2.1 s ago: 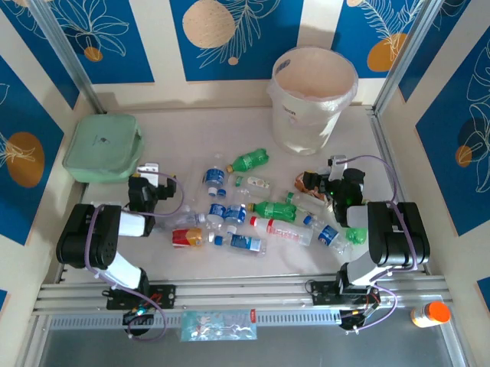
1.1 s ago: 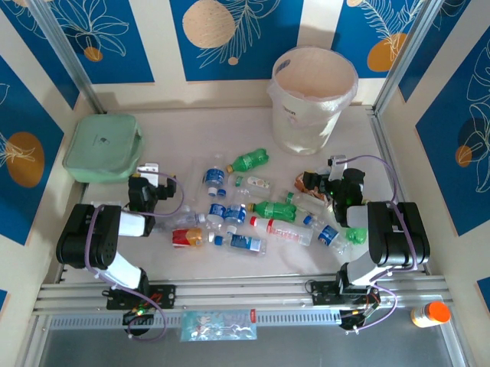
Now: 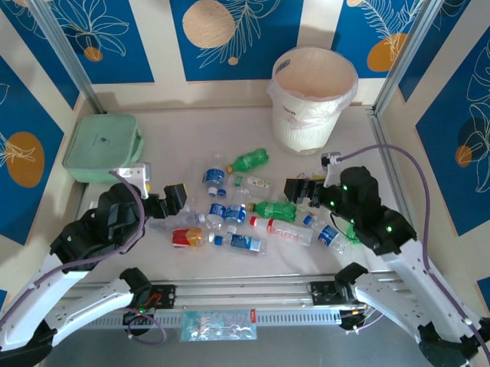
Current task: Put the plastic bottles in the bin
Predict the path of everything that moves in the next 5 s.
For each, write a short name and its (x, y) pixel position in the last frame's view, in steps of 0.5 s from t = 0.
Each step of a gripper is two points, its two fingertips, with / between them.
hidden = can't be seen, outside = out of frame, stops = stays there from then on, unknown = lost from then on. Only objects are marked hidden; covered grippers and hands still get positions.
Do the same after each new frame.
clear bottle with blue cap and light blue label: (241, 243) (241, 243) (241, 243) (241, 243) (240, 247) (253, 206) (292, 126) (316, 82) (321, 62) (309, 78) hidden
robot's left gripper: (151, 185)/(181, 184) (160, 218)/(188, 209) (161, 217)/(185, 206) (168, 210)/(191, 201) (170, 203)/(192, 195) (167, 189)/(190, 186) (174, 180)/(196, 179) (179, 174)/(201, 172) (181, 172)/(203, 170) (180, 171)/(203, 170) (176, 174)/(201, 172)
robot's right gripper: (287, 180)/(313, 177) (249, 243)/(267, 227) (241, 252)/(254, 231) (244, 251)/(250, 233) (244, 251)/(248, 238) (247, 238)/(252, 226) (290, 136)/(299, 135) (323, 69)/(331, 73) (315, 67)/(322, 71) (301, 85)/(313, 89) (298, 87)/(316, 92)

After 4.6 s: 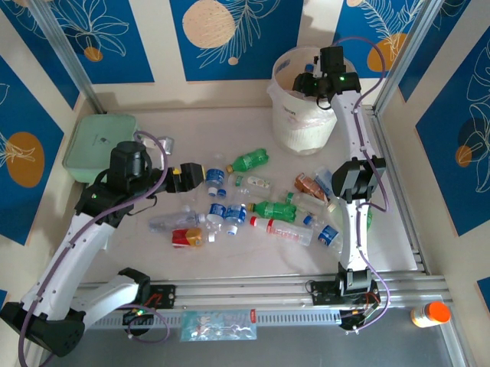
robot's left gripper: (179, 171)/(203, 170) (175, 175)/(200, 173) (161, 190)/(187, 181) (151, 219)/(176, 202) (142, 229)/(161, 207) (110, 217)/(131, 192) (113, 220)/(134, 195) (116, 219)/(137, 195) (119, 216)/(141, 193) (123, 213)/(144, 190) (127, 212)/(148, 189)
robot's right gripper: (299, 88)/(314, 92) (300, 84)/(317, 89) (299, 62)/(320, 63) (240, 172)/(253, 160) (204, 249)/(208, 231) (188, 246)/(193, 230) (184, 245)/(190, 230) (185, 247)/(189, 230) (190, 250)/(193, 230) stops

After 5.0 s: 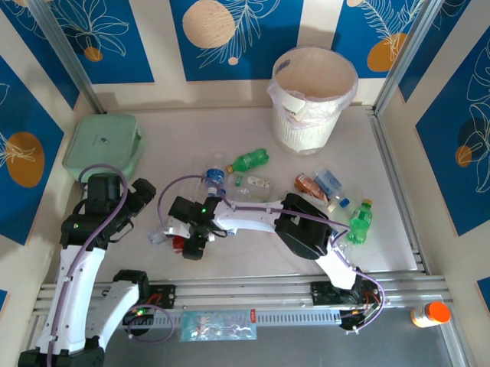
bottle with red and orange label: (191, 242) (206, 227) (220, 213) (243, 182) (280, 126) (316, 69) (310, 78) hidden hidden hidden hidden
robot's left gripper: (127, 212)/(148, 189) (130, 211)/(150, 189) (148, 194)/(171, 181) (173, 174)/(198, 173) (194, 170)/(219, 173) (196, 175)/(221, 178) (188, 173)/(214, 177) (184, 176)/(210, 180) (168, 186)/(197, 184) (170, 188)/(200, 190) (202, 171)/(224, 175)
robot's right gripper: (192, 252)/(196, 230) (198, 253)/(200, 238) (203, 237)/(208, 221) (236, 186)/(246, 175) (309, 88)/(325, 88) (320, 57)/(333, 62) (303, 84)/(315, 89) (300, 86)/(320, 92) (300, 67)/(322, 71) (264, 134)/(286, 129) (277, 181)/(297, 178)

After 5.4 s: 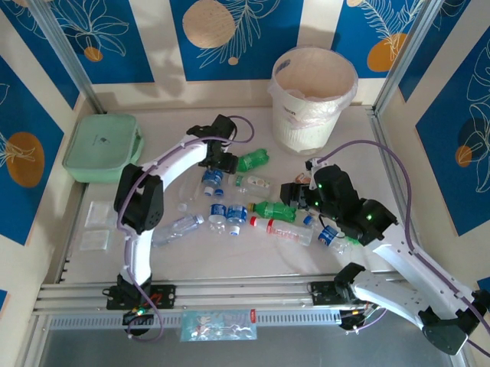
clear bottle with white cap and blue label: (214, 174) (214, 174) (214, 174) (214, 172) (218, 167) (237, 169) (248, 172) (268, 149) (295, 109) (322, 70) hidden
robot's left gripper: (211, 164)/(229, 169) (207, 169)/(223, 173) (208, 169)/(222, 172) (208, 169)/(221, 172) (209, 162)/(223, 164) (231, 166)/(240, 167) (246, 169)/(252, 171) (248, 167)/(255, 169) (218, 149)/(236, 156) (202, 155)/(224, 162) (200, 160)/(222, 168)
robot's right gripper: (285, 187)/(305, 186) (283, 185)/(303, 184) (281, 184)/(301, 183) (282, 183)/(302, 183) (277, 182)/(295, 182) (261, 165)/(273, 171) (254, 154)/(260, 160) (257, 153)/(260, 156) (290, 130)/(294, 133) (339, 52)/(346, 59) (326, 48)/(335, 55)

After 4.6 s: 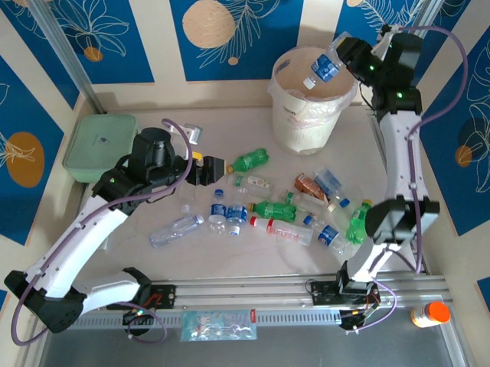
Pepsi bottle with blue cap: (218, 213) (218, 213) (218, 213) (218, 213) (218, 213) (218, 213) (218, 213) (218, 213) (218, 212) (219, 205) (225, 180)
robot's left gripper: (203, 157)/(225, 163) (200, 160)/(221, 168) (200, 163)/(221, 171) (200, 163)/(221, 171) (196, 164)/(218, 172) (194, 171)/(218, 177) (198, 198)/(218, 197) (204, 207)/(223, 205) (209, 206)/(225, 204) (210, 200)/(223, 198) (219, 170)/(230, 170)
robot's right gripper: (341, 46)/(348, 53) (322, 55)/(331, 61) (311, 83)/(323, 89) (308, 82)/(327, 90) (311, 63)/(334, 70) (282, 122)/(303, 122) (267, 175)/(286, 176) (275, 176)/(294, 178) (270, 181)/(289, 182) (264, 182)/(282, 181) (258, 185)/(272, 179)

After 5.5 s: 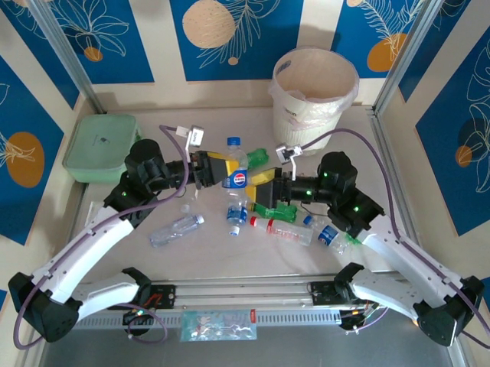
Pepsi bottle with blue cap: (234, 172) (235, 170) (234, 170) (257, 150) (290, 105) (318, 60) (321, 69) (319, 83) hidden hidden hidden
robot's left gripper: (232, 159)/(236, 162) (233, 157)/(235, 161) (233, 158)/(235, 163) (214, 152)/(226, 160) (198, 163)/(218, 168) (197, 173)/(218, 179) (196, 176)/(217, 182) (196, 180)/(216, 186) (194, 180)/(216, 186) (183, 179)/(207, 184) (173, 182)/(200, 184)
robot's right gripper: (246, 188)/(253, 178) (238, 182)/(240, 176) (235, 178)/(236, 176) (244, 175)/(246, 173) (287, 110)/(294, 113) (315, 61)/(324, 66) (315, 82)/(325, 86) (309, 90)/(324, 98) (310, 84)/(327, 92) (304, 59)/(324, 64) (255, 132)/(275, 127)

